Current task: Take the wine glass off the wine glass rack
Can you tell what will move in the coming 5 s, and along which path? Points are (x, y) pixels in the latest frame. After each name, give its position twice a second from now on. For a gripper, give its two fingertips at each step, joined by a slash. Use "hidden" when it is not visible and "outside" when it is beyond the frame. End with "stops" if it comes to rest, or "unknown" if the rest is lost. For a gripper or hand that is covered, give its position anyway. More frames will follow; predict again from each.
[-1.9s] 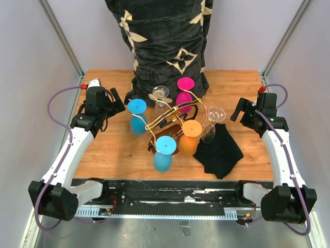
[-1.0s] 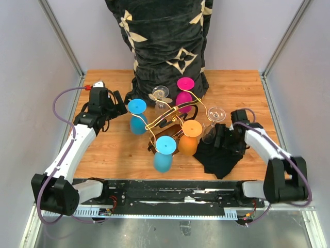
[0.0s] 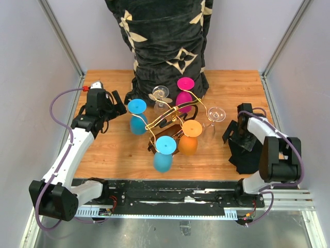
black cloth: (249, 152) (264, 151) (268, 157) stops
robot's right gripper: (226, 143)/(243, 152) (249, 143)/(264, 155) (255, 125)/(273, 137) (240, 106)/(259, 111) (232, 92)/(253, 92) (227, 93)/(248, 91) (238, 95)/(252, 99) (223, 106)/(230, 112) (223, 108)/(227, 111) (221, 113)/(222, 114) (221, 110)/(221, 110)

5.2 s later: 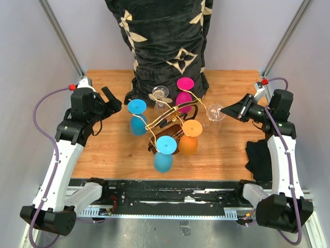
clear champagne flute: (214, 123) (212, 125) (209, 114) (214, 82) (186, 66) (167, 74) (156, 77) (154, 77) (152, 72) (135, 66) (108, 67)
robot's left gripper: (104, 110)/(120, 102) (104, 111)/(120, 103) (104, 112)/(120, 104) (96, 65)/(114, 56) (141, 58)/(154, 54) (150, 55)/(157, 52) (152, 64)/(159, 58) (154, 68)/(159, 63) (154, 64)/(158, 58) (122, 45)/(125, 38) (96, 55)/(107, 52)
robot's right gripper: (222, 110)/(222, 110) (216, 116)/(216, 116) (214, 101)/(214, 102) (223, 77)/(224, 77) (181, 91)/(181, 90) (167, 103)/(167, 102) (156, 108)/(156, 107) (155, 107)/(155, 106) (158, 104)/(158, 99) (169, 102)/(180, 77) (208, 87)/(233, 72)

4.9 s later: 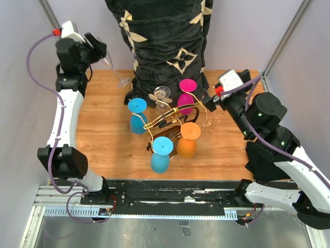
clear champagne flute: (109, 63) (98, 98) (93, 102) stops
pink wine glass: (186, 96) (186, 96) (186, 96) (186, 96) (186, 96) (186, 96) (186, 96) (186, 96) (186, 95) (189, 90) (186, 89)
robot's left gripper: (94, 49)/(105, 45) (84, 89)/(96, 85) (78, 95)/(88, 90) (78, 97)/(88, 91) (77, 100)/(91, 89) (81, 84)/(96, 72) (88, 79)/(102, 66) (95, 78)/(110, 65) (99, 79)/(114, 66) (101, 79)/(116, 66) (100, 76)/(115, 64)
robot's right gripper: (204, 88)/(228, 71) (208, 92)/(232, 81) (205, 94)/(228, 84) (204, 93)/(227, 83) (202, 94)/(222, 87) (209, 84)/(218, 85) (201, 77)/(206, 79) (194, 81)/(198, 83) (190, 84)/(192, 85) (189, 80)/(190, 80) (184, 77)/(185, 78)

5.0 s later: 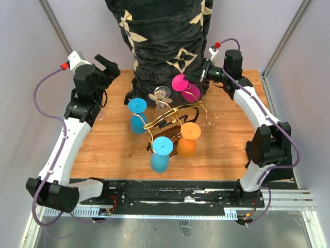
pink wine glass: (186, 89) (190, 92) (202, 75) (170, 68) (150, 67) (144, 62) (141, 61) (137, 67) (133, 63) (120, 75) (118, 93)
robot's left gripper: (100, 76)/(115, 64) (101, 76)/(116, 64) (110, 60)/(125, 49) (128, 43)/(145, 39) (133, 47)/(149, 45) (123, 45)/(140, 45) (132, 56)/(148, 56) (135, 52)/(146, 53) (129, 48)/(139, 49) (113, 60)/(126, 60) (108, 82)/(121, 81)
robot's right gripper: (184, 78)/(184, 78) (192, 85)/(192, 85) (202, 71)/(202, 71) (161, 98)/(161, 97) (148, 97)/(148, 97) (145, 90)/(145, 90) (141, 90)/(141, 90) (139, 96)/(139, 96) (124, 129)/(127, 105) (132, 139)/(145, 112) (164, 124)/(185, 100)

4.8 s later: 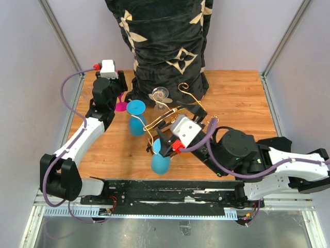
pink wine glass: (118, 90) (118, 100) (118, 104) stops
clear wine glass: (160, 102) (160, 102) (160, 102) (160, 102) (160, 102) (160, 102) (160, 102) (161, 96) (162, 96) (167, 98) (171, 100)
robot's left gripper: (111, 76)/(123, 76) (107, 90)/(118, 87) (107, 95)/(119, 91) (107, 97)/(123, 91) (103, 78)/(120, 71) (96, 53)/(115, 44) (104, 54)/(121, 45) (103, 55)/(120, 47) (104, 55)/(121, 47) (105, 55)/(122, 47) (114, 53)/(130, 46)
robot's right gripper: (156, 127)/(176, 102) (174, 122)/(196, 99) (181, 117)/(205, 96) (186, 116)/(211, 95) (209, 94)/(236, 80) (170, 96)/(182, 92) (160, 96)/(169, 96) (161, 93)/(161, 93) (160, 92)/(161, 92) (156, 94)/(156, 94) (172, 95)/(172, 95)

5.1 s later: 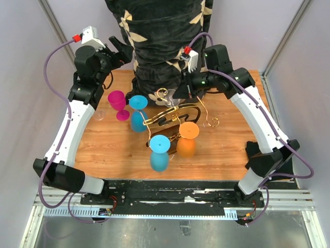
clear wine glass: (173, 101) (158, 88) (148, 77) (140, 76) (134, 80) (126, 86) (114, 104) (107, 122) (101, 127) stops
blue wine glass: (139, 114) (141, 109) stops
blue wine glass: (159, 153) (156, 148) stops
robot's left gripper: (116, 53)/(132, 47) (125, 53)/(140, 49) (129, 57)/(144, 54) (130, 66)/(146, 63) (135, 68)/(147, 65) (126, 68)/(139, 65) (100, 86)/(116, 83) (91, 107)/(107, 103) (82, 115)/(96, 109) (82, 118)/(94, 111) (82, 119)/(94, 111)
robot's right gripper: (174, 96)/(174, 96) (161, 115)/(161, 115) (152, 107)/(152, 107) (146, 103)/(146, 103) (142, 106)/(142, 106) (141, 107)/(140, 98) (149, 102)/(156, 81) (158, 102)/(169, 82) (171, 103)/(184, 84) (184, 103)/(199, 85) (185, 100)/(201, 83)

